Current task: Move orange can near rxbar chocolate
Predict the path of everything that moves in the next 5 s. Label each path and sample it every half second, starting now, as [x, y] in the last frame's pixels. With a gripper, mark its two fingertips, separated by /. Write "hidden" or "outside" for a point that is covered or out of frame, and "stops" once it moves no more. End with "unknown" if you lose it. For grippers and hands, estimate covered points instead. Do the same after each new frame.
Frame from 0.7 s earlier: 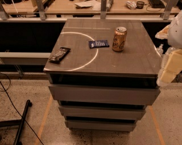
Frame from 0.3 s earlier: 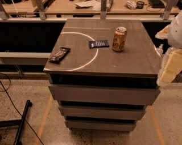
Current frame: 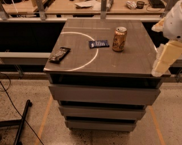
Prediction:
orange soda can: [119, 39] [119, 39] [119, 39] [119, 39] [119, 39] [119, 39] [119, 40] [114, 37] [103, 36] [88, 38] [81, 43]
robot gripper: [156, 74]/[152, 29] [139, 55]/[142, 17] [124, 42]/[132, 11] [119, 40]/[128, 13] [117, 41]/[126, 17] [116, 42]/[123, 22] [115, 39]/[119, 27] [111, 37]/[115, 25] [100, 35]/[103, 23] [86, 38]/[89, 24] [78, 43]/[81, 28]

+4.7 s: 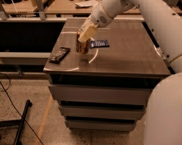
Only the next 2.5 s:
orange soda can: [83, 40] [79, 44] [76, 47] [73, 49] stops
robot gripper: [81, 40]/[84, 26] [77, 44]/[80, 29] [72, 47]/[75, 32] [71, 49]/[74, 32] [77, 48]/[80, 27] [82, 47]/[85, 22]

